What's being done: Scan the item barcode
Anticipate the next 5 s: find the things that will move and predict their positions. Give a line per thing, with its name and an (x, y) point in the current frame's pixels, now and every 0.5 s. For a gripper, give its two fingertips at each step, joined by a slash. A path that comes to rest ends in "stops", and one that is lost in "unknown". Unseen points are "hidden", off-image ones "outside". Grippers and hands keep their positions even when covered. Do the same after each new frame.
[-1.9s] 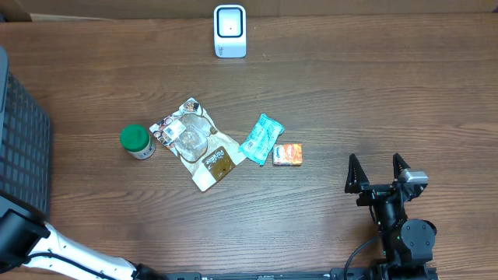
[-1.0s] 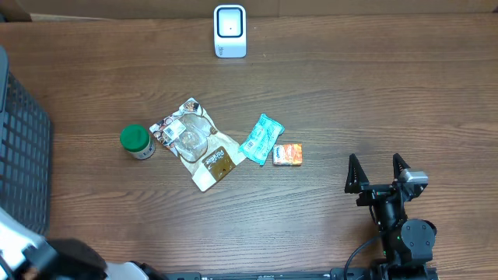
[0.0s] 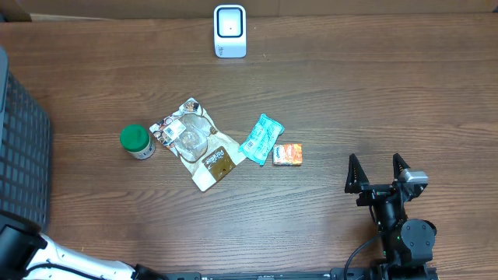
small teal tissue pack: hidden hidden hidden hidden (99, 59) (194, 108) (236, 130) stops
robot's left gripper: outside outside outside outside (70, 57)/(70, 57) (225, 113)/(226, 113) (225, 124)/(246, 124) (194, 74)/(232, 72) (94, 61)/(142, 51) stops
robot's right gripper: (354, 156)/(393, 155) (354, 156)/(393, 155) (354, 156)/(393, 155) (354, 156)/(393, 155) (354, 156)/(393, 155) (354, 156)/(393, 155) (354, 156)/(393, 155) (356, 155)/(399, 151) (330, 165)/(366, 147) (323, 115)/(357, 102) (302, 118)/(328, 113)

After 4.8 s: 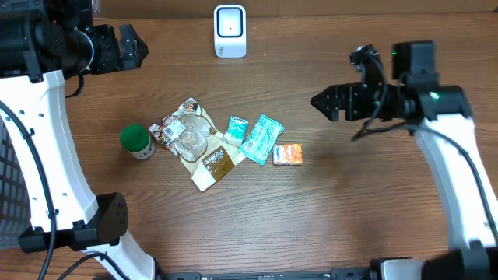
small orange tissue pack: (287, 154) (287, 154) (287, 154) (289, 153) (301, 143) (307, 137) (304, 140) (291, 127) (274, 90) (277, 76) hidden
robot's right gripper: (313, 104)/(342, 99) (291, 138)/(309, 130) (290, 149)/(302, 140) (297, 150)/(297, 150) (320, 134)/(320, 134) (314, 132)/(325, 134) (313, 140)/(322, 137) (302, 140)/(302, 140) (276, 89)/(276, 89) (281, 95)/(281, 95) (289, 14)/(289, 14)

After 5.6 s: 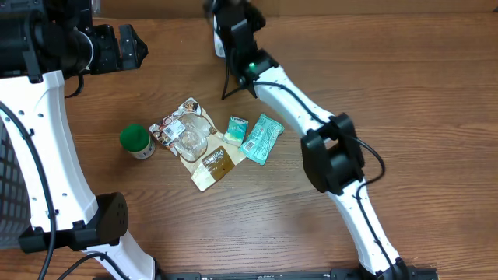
small orange tissue pack: hidden (231, 10) hidden hidden hidden (373, 134) hidden hidden (373, 134) stops
large teal wipes packet: (261, 139) (261, 139) (261, 139) (261, 139) (261, 139) (261, 139) (261, 139) (261, 139) (261, 139) (255, 148) (269, 129)
robot's right gripper: (244, 3)/(244, 3) (239, 15)/(239, 15) (238, 26)/(238, 26) (307, 17)/(308, 17) (381, 105)/(381, 105) (374, 127)/(392, 136) (323, 83)/(347, 87) (274, 120)/(293, 114) (272, 126)/(286, 121) (266, 138)/(275, 134) (274, 147)/(274, 147)

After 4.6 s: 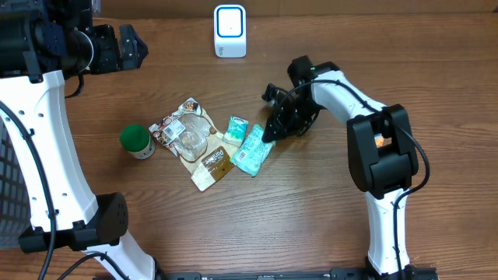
large teal wipes packet: (253, 150) (273, 124) (290, 87) (296, 61) hidden hidden (236, 9) (233, 13) (233, 9) (277, 8) (366, 82)
robot's right gripper: (266, 141)/(271, 139) (280, 139)/(280, 139) (317, 75)/(317, 75) (305, 51)/(305, 51) outside (250, 4)/(250, 4) (243, 12)/(243, 12) (242, 14)/(242, 14) (243, 7)/(243, 7) outside (382, 87)/(382, 87)

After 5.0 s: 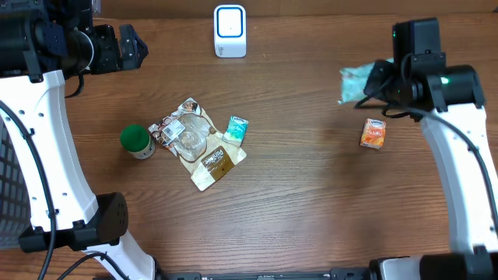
small teal tissue pack: (236, 131) (236, 131) (236, 131) (236, 131) (236, 131) (236, 131) (237, 135) (247, 137) (271, 127) (271, 122) (265, 118)
large teal wipes packet: (366, 82) (373, 115) (385, 112) stops
robot's right gripper: (382, 87)/(382, 87) (389, 120)/(391, 121) (382, 102)/(410, 117) (268, 84)/(283, 89) (213, 125)/(226, 127) (241, 124)/(256, 127) (237, 137)/(246, 140) (258, 142)/(258, 142) (276, 124)/(290, 122) (280, 133)/(285, 135) (275, 130)/(275, 130)

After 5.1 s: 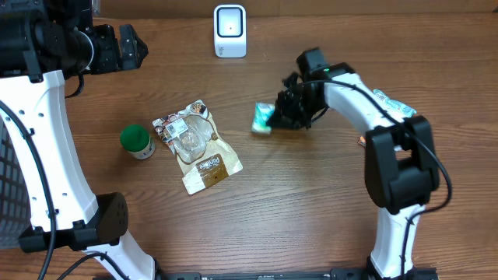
small teal tissue pack: (264, 117) (263, 109) (262, 100) hidden hidden hidden (234, 15) hidden (324, 78) (363, 119) (385, 131)
robot's right gripper: (268, 122)/(268, 122) (268, 88)/(268, 89) (268, 100)/(268, 100) (277, 60)/(277, 60) outside (245, 21)/(245, 21) (245, 22)/(245, 22) (249, 26)/(249, 26) (321, 74)/(321, 74) (374, 124)/(374, 124) (370, 118)/(389, 128)

